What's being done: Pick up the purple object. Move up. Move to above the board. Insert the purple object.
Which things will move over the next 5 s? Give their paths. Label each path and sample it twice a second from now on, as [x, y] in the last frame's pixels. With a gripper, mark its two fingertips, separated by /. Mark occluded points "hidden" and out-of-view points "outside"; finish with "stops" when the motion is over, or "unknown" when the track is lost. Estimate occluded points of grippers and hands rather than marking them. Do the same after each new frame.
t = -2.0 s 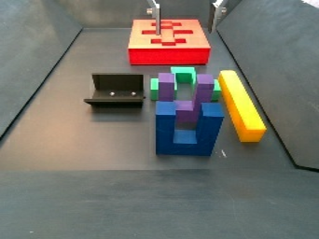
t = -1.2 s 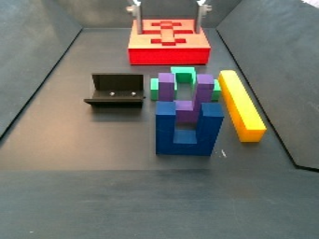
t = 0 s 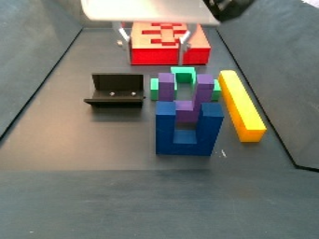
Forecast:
purple U-shaped block: [185, 98] [185, 98] [185, 98] [185, 98] [183, 97] [183, 97] [183, 95] [184, 75] [191, 29] [192, 10] hidden
gripper: [129, 59]/[176, 62] [137, 71]/[183, 74] [138, 81]/[181, 83] [139, 87]/[181, 90] [151, 87]/[170, 89] [153, 87]/[172, 89] [153, 85]/[172, 86] [151, 69]/[171, 71] [152, 8]/[177, 10] outside outside

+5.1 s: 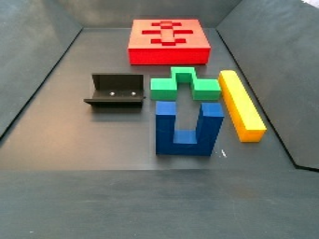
purple U-shaped block: hidden hidden hidden hidden hidden hidden [160, 3] [165, 7] [168, 10] [167, 11] [166, 12]
gripper: outside outside outside outside outside outside outside outside outside outside [148, 4]/[159, 4]

